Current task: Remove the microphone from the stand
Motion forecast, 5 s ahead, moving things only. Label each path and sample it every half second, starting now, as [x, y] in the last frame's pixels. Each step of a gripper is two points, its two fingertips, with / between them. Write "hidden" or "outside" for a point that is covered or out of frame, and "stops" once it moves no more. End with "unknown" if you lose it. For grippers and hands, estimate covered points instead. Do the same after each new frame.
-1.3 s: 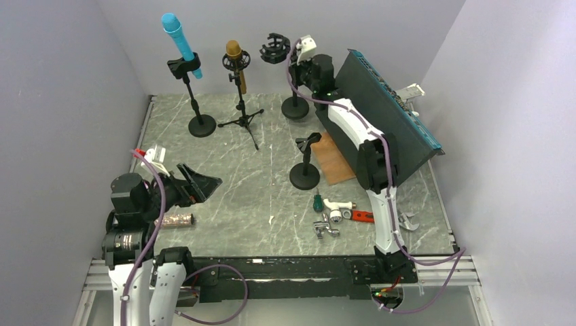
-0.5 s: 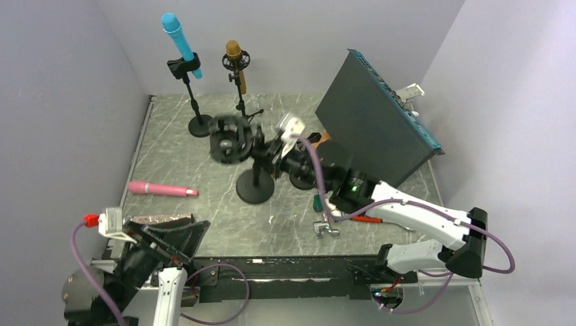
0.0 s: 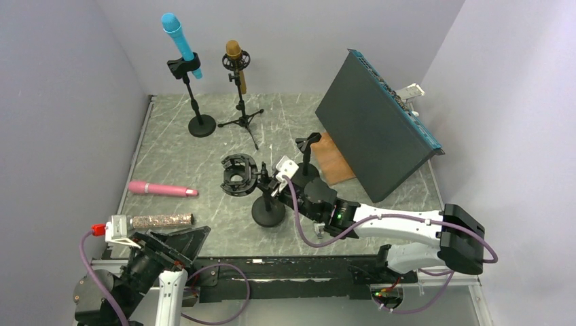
black round-base stand with shock mount: [256, 190] [262, 192] [268, 193] [274, 195] stops
robot's left gripper: [192, 228]/[207, 225] [206, 214]/[219, 209] [212, 207]/[225, 204] [207, 187]/[218, 179] [215, 189]/[226, 174] [241, 185]/[252, 177] [250, 182]/[261, 175] [254, 186]/[265, 179] [244, 188]/[258, 180] [219, 184]/[232, 178] [216, 193]/[228, 187]
robot's right gripper: [255, 183]/[257, 180] [271, 189]/[273, 187] [274, 197]/[295, 176] [290, 197]/[312, 182] [288, 181]/[307, 173] [277, 180]/[287, 178] [276, 179]/[285, 177] [276, 175]/[288, 173] [276, 177]/[285, 175] [282, 172]/[287, 170] [281, 174]/[285, 171]

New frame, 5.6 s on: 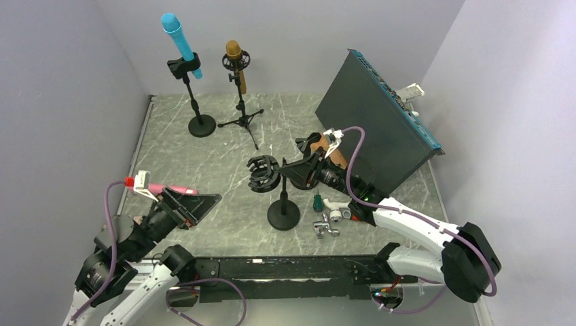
black round-base stand with shock mount: [275, 193] [278, 194] [280, 203] [281, 207] stops
robot's left gripper: [212, 198]/[220, 194] [225, 196]/[237, 190] [238, 196]/[250, 189] [240, 192]/[251, 187] [238, 194]/[250, 188] [238, 194]/[250, 188] [234, 193]/[247, 187] [214, 156]/[240, 152] [217, 121]/[244, 122] [231, 113]/[253, 116] [232, 89]/[249, 91]
robot's right gripper: [280, 173]/[284, 171] [288, 176]/[293, 174] [287, 185]/[301, 183] [291, 190]/[307, 186] [289, 186]/[299, 184] [291, 194]/[296, 192] [290, 192]/[305, 189] [299, 169]/[318, 163] [315, 175]/[336, 166] [323, 181]/[345, 169] [323, 180]/[345, 169]

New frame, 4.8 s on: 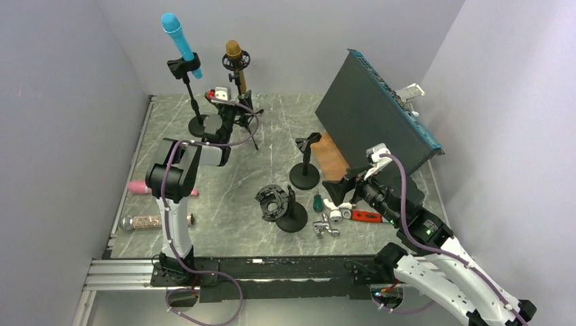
gold microphone: [237, 66] [236, 64] [237, 77] [245, 124] [245, 131] [245, 137] [245, 139] [245, 139] [245, 139] [246, 140] [244, 136]
black tripod stand with shock mount: [239, 100] [239, 99] [240, 112] [245, 159] [243, 165] [241, 170] stops
robot's left gripper: [229, 88]/[251, 90] [242, 90]/[244, 90] [243, 108]/[244, 108] [244, 154]/[245, 154] [227, 170]/[246, 174] [227, 187]/[243, 190] [196, 154]/[215, 161] [220, 101]/[251, 108] [234, 115]/[258, 117] [236, 119]/[255, 121] [237, 120]/[252, 123]
robot's right gripper: [324, 181]/[346, 169] [322, 180]/[344, 169] [319, 180]/[342, 169] [321, 180]/[343, 169] [319, 178]/[339, 165] [311, 169]/[332, 157] [321, 167]/[343, 154] [334, 170]/[358, 157] stops

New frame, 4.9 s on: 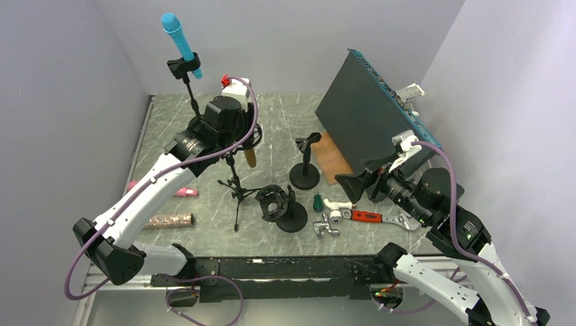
gold microphone: [245, 140] [235, 107] [185, 100] [169, 143] [180, 167] [178, 178] [175, 188] [173, 193] stops
pink microphone: [163, 189] [163, 189] [163, 189] [163, 189] [163, 189] [160, 198] [157, 207] stops
robot's left gripper: [238, 122]/[252, 124] [227, 84]/[244, 88] [168, 80]/[189, 83] [146, 124]/[160, 117] [159, 160]/[166, 150] [149, 171]/[157, 161] [153, 184]/[160, 173] [138, 185]/[154, 166] [184, 162]/[204, 154] [217, 191]/[231, 190] [232, 189]/[236, 190]
robot's right gripper: [336, 174]/[360, 161] [336, 174]/[360, 161] [335, 173]/[360, 161] [333, 173]/[357, 160] [320, 171]/[345, 160] [303, 162]/[327, 154] [307, 157]/[332, 152] [307, 160]/[333, 151] [310, 171]/[333, 157] [320, 180]/[342, 164] [334, 183]/[358, 168]

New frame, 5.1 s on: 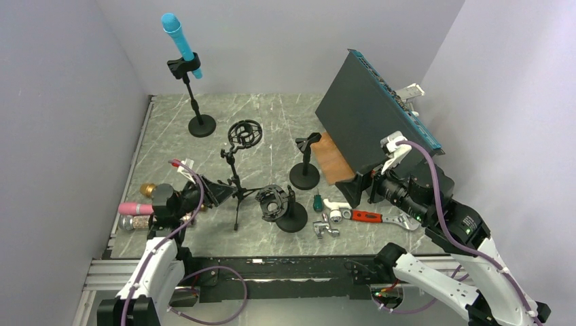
robot's right gripper: [337, 181]/[362, 167] [337, 182]/[362, 167] [336, 182]/[361, 168] [334, 182]/[359, 168] [332, 183]/[357, 169] [330, 183]/[355, 169] stops

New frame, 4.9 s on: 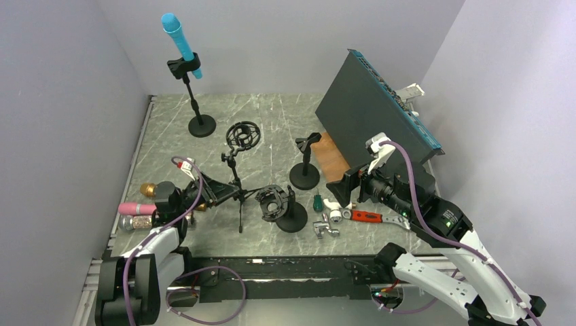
robot's left gripper: [236, 191]/[238, 188] [237, 188]/[238, 186] [238, 185]/[238, 184] [238, 187]/[237, 184] [235, 179]/[232, 175] [235, 179]/[229, 170] [234, 182]/[233, 176] [223, 192]/[230, 186] [226, 196]/[236, 192] [211, 180]/[224, 181] [230, 180]/[244, 179]

